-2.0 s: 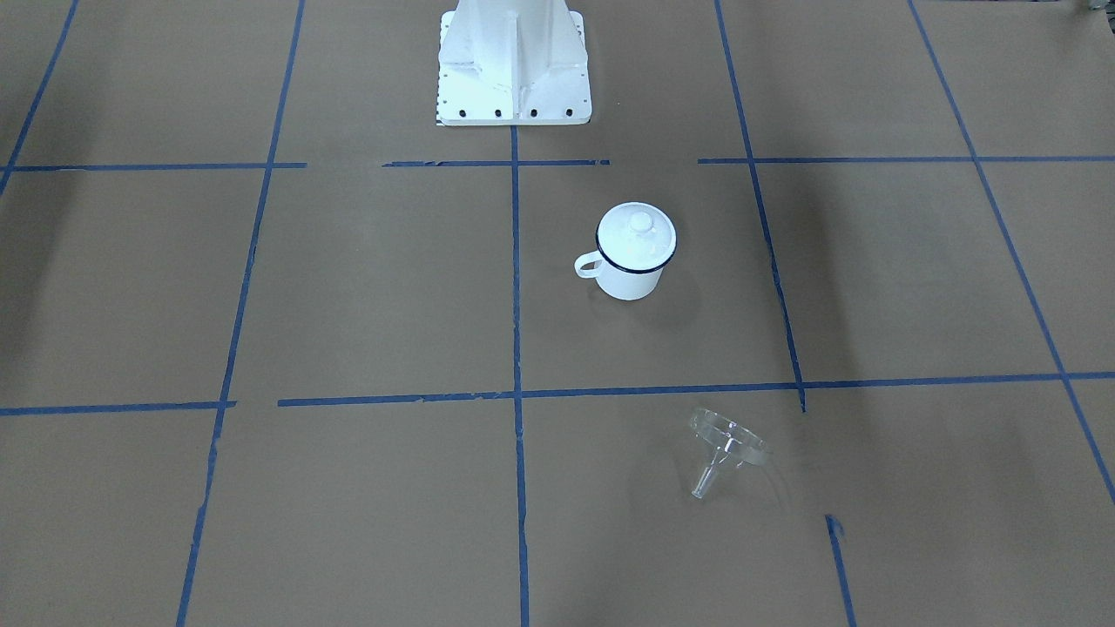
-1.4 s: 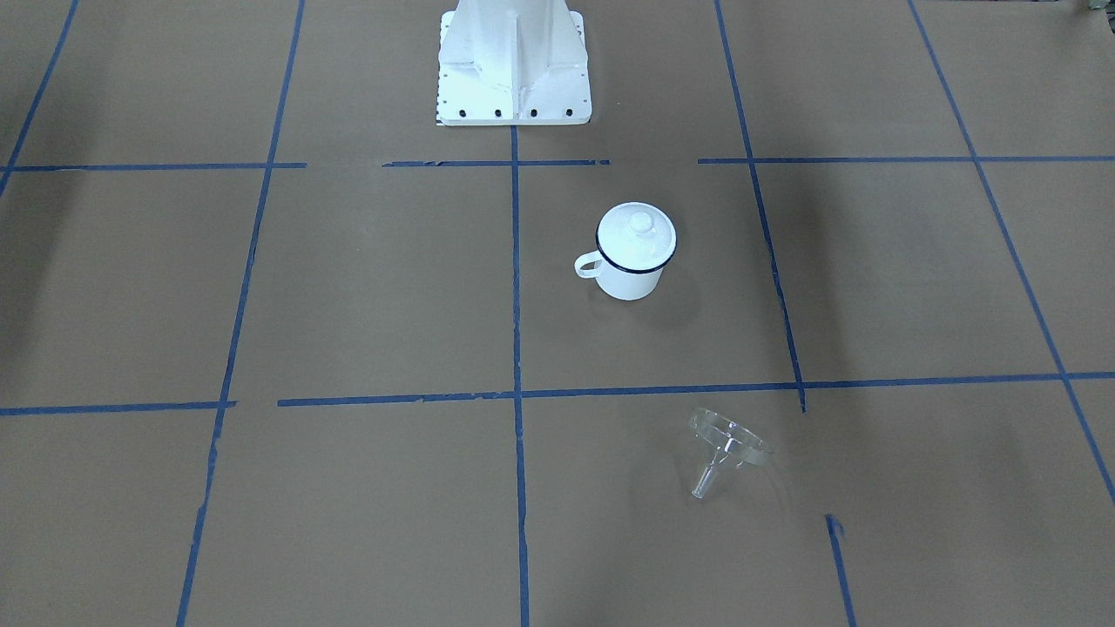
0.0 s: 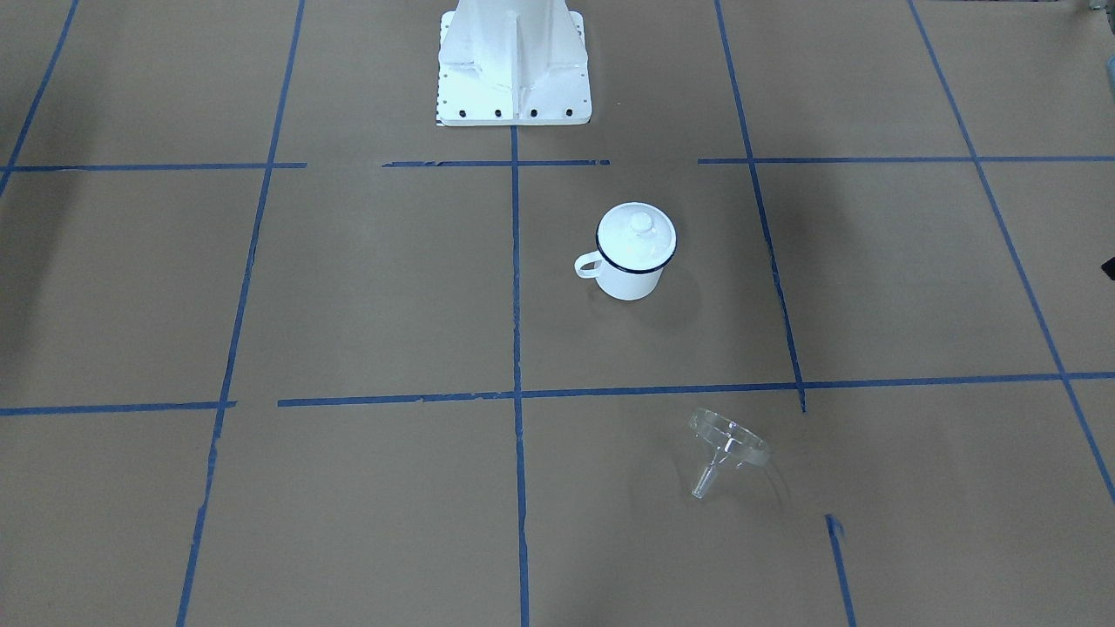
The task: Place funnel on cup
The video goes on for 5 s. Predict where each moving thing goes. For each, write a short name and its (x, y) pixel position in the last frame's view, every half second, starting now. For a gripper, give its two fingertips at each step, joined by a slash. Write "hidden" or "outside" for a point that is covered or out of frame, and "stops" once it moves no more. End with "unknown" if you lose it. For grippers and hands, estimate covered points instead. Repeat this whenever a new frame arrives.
white round lid: (636, 233) (636, 233) (636, 233) (636, 233) (636, 233) (637, 234) (645, 234) (684, 223) (726, 217) (772, 231) (753, 241)
robot's left gripper: outside/(1099, 273) (988, 266)/(939, 284) (796, 233)/(741, 258) (689, 191)/(638, 220) (672, 199)/(621, 228) (662, 205)/(618, 231) (649, 216)/(630, 227) (661, 208)/(641, 220) (747, 186)/(727, 198) (779, 214)/(762, 225) (743, 235)/(728, 246)

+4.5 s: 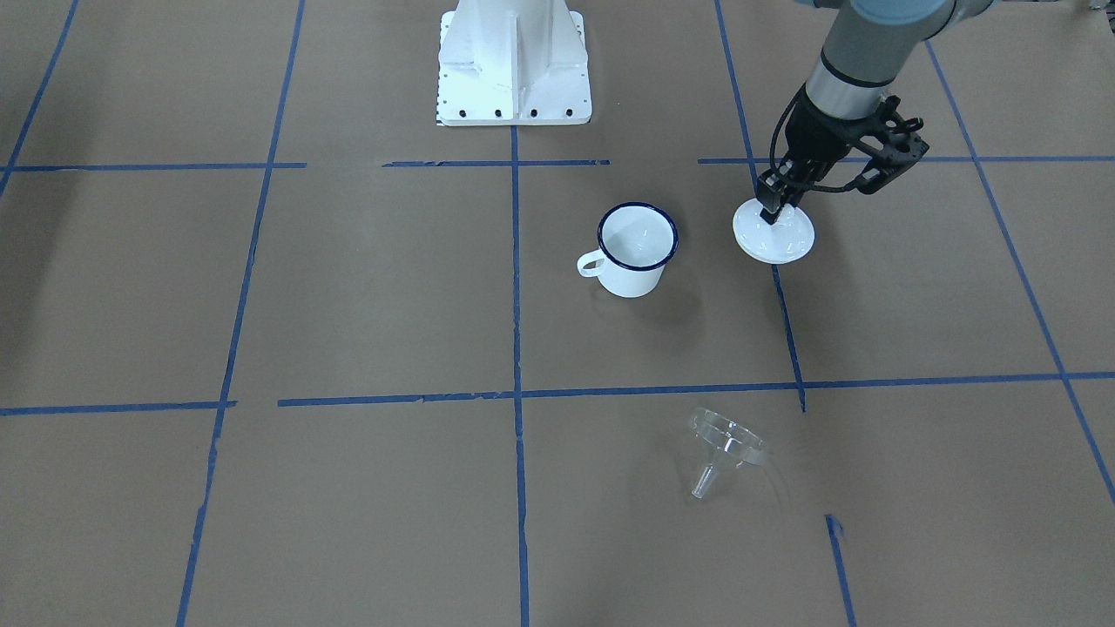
white round lid: (773, 230) (755, 240) (736, 251) (727, 256) stops
clear funnel: (725, 448) (725, 448) (725, 448) (725, 448) (725, 448) (725, 448) (725, 448) (727, 448) (725, 453) (718, 427) (703, 342)
robot's left gripper: (782, 210)/(765, 221) (744, 235)/(730, 246) (749, 225)/(717, 248) (773, 281)/(746, 317) (774, 365)/(780, 399) (768, 408)/(781, 440) (752, 433)/(761, 464) (744, 449)/(749, 470) (742, 462)/(742, 463) (740, 455)/(740, 456) (705, 357)/(705, 358)

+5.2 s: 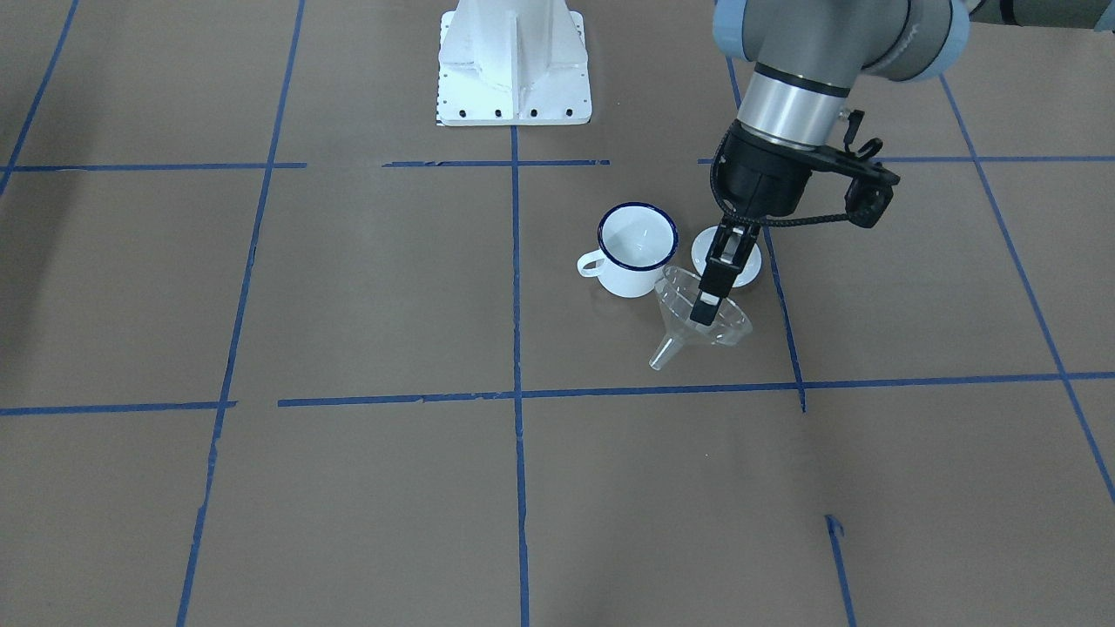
clear funnel: (699, 315) (689, 263) (679, 213) (664, 218) (649, 224) (640, 230) stops
robot's left gripper: (701, 323)/(701, 324) (672, 259)/(671, 260) (657, 235)/(656, 237) (643, 242)/(642, 244) (630, 244)/(629, 246) (622, 254)/(620, 256) (632, 239)/(609, 267) (751, 253)/(696, 292) (973, 295)/(907, 316) outside outside

